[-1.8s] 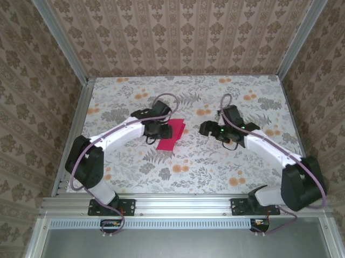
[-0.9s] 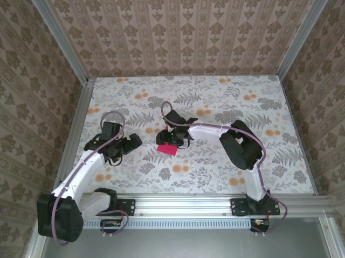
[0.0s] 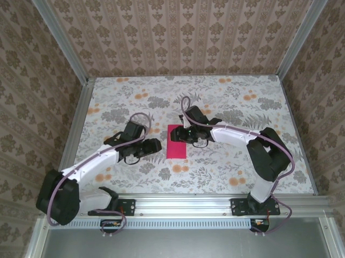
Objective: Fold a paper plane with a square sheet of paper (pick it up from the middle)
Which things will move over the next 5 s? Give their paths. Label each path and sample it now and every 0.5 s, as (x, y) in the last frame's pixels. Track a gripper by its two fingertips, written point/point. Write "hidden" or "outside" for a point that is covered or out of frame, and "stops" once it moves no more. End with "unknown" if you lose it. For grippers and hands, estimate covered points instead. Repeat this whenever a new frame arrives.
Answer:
robot's left gripper: (148, 151)/(159, 147) (167, 148)/(170, 146) (169, 149)/(170, 148) (168, 152)/(169, 152) (169, 153)/(170, 152) (169, 153)/(170, 152) (169, 153)/(170, 152) (167, 147)/(170, 145) stops
robot's right gripper: (171, 138)/(178, 139) (173, 140)/(175, 141) (174, 145)/(175, 146) (174, 144)/(176, 145) (179, 136)/(185, 138) (184, 147)/(191, 150) (183, 156)/(188, 158) (186, 157)/(186, 157) (187, 158)/(187, 158) (186, 156)/(188, 157) (183, 152)/(183, 152)

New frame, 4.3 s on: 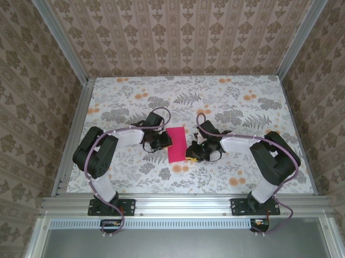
robot's left gripper: (168, 146)/(170, 145) (168, 146)/(170, 145) (169, 146)/(170, 145) (168, 139)/(170, 138) (168, 141)/(170, 140) stops
robot's right gripper: (186, 158)/(188, 159) (186, 155)/(186, 155) (179, 149)/(179, 149) (177, 147)/(177, 147) (175, 145)/(175, 145) stops

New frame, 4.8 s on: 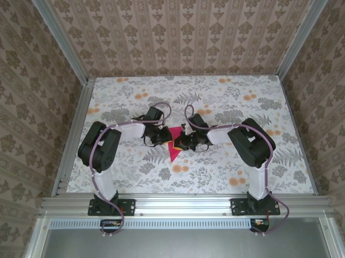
robot's left gripper: (169, 141)/(171, 140) (169, 141)/(171, 141) (167, 139)/(169, 137) (155, 141)/(159, 139) (166, 146)/(167, 145) (170, 148)/(170, 148) stops
robot's right gripper: (173, 147)/(174, 147) (173, 147)/(173, 147) (172, 146)/(174, 147) (170, 145)/(174, 147) (174, 146)/(174, 147) (174, 146)/(174, 147) (174, 146)/(174, 146) (176, 149)/(176, 149) (172, 155)/(172, 156) (172, 158)/(172, 158) (172, 158)/(173, 158)

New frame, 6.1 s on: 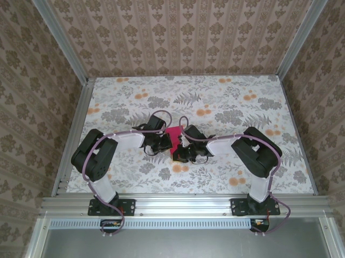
robot's left gripper: (170, 147)/(170, 147) (170, 147)/(170, 147) (170, 147)/(170, 147) (170, 147)/(170, 147) (170, 147)/(170, 147) (170, 148)/(170, 147) (170, 148)/(170, 147) (170, 147)/(171, 147) (171, 145)/(172, 145) (171, 145)/(174, 144) (171, 158)/(172, 157)
robot's right gripper: (173, 160)/(173, 160) (174, 151)/(174, 151) (176, 150)/(176, 150) (179, 149)/(179, 149) (179, 142)/(179, 142) (182, 144)/(182, 144) (184, 142)/(184, 142) (188, 138)/(188, 138) (182, 136)/(182, 137) (183, 143)/(184, 143) (182, 146)/(182, 146)

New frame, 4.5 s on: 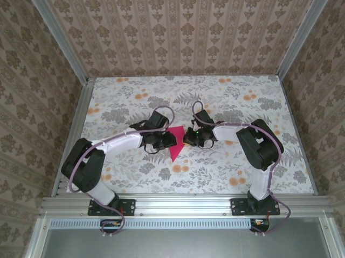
robot's left gripper: (171, 145)/(174, 144) (171, 158)/(172, 157) (170, 159)/(170, 159) (170, 159)/(170, 159) (172, 160)/(173, 160) (170, 162)/(170, 162) (169, 162)/(169, 162) stops
robot's right gripper: (183, 143)/(184, 143) (182, 146)/(182, 146) (180, 143)/(181, 143) (175, 153)/(175, 153) (175, 154)/(175, 154) (175, 154)/(175, 154) (175, 154)/(175, 154) (175, 154)/(175, 155) (174, 157)/(174, 157) (182, 147)/(182, 147) (190, 136)/(192, 136)

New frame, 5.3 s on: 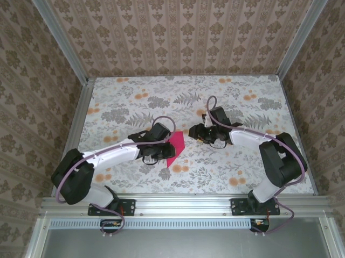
red paper sheet: (174, 146) (174, 147) (174, 147) (174, 147) (173, 147) (174, 145) (177, 142) (179, 138) (189, 134) (191, 135) (190, 137)
robot's left gripper: (169, 155)/(172, 154) (168, 151)/(169, 151) (167, 152)/(167, 152) (166, 153)/(166, 153) (166, 153)/(166, 153) (165, 153)/(166, 153) (163, 153)/(164, 152) (161, 152)/(164, 151) (152, 141)/(164, 140) (155, 128)/(168, 128) (161, 128)/(176, 135)
robot's right gripper: (189, 135)/(195, 138) (183, 142)/(189, 146) (180, 146)/(186, 149) (180, 147)/(186, 150) (179, 148)/(183, 150) (176, 145)/(179, 148) (174, 146)/(177, 148) (178, 147)/(178, 147) (190, 135)/(190, 135) stops

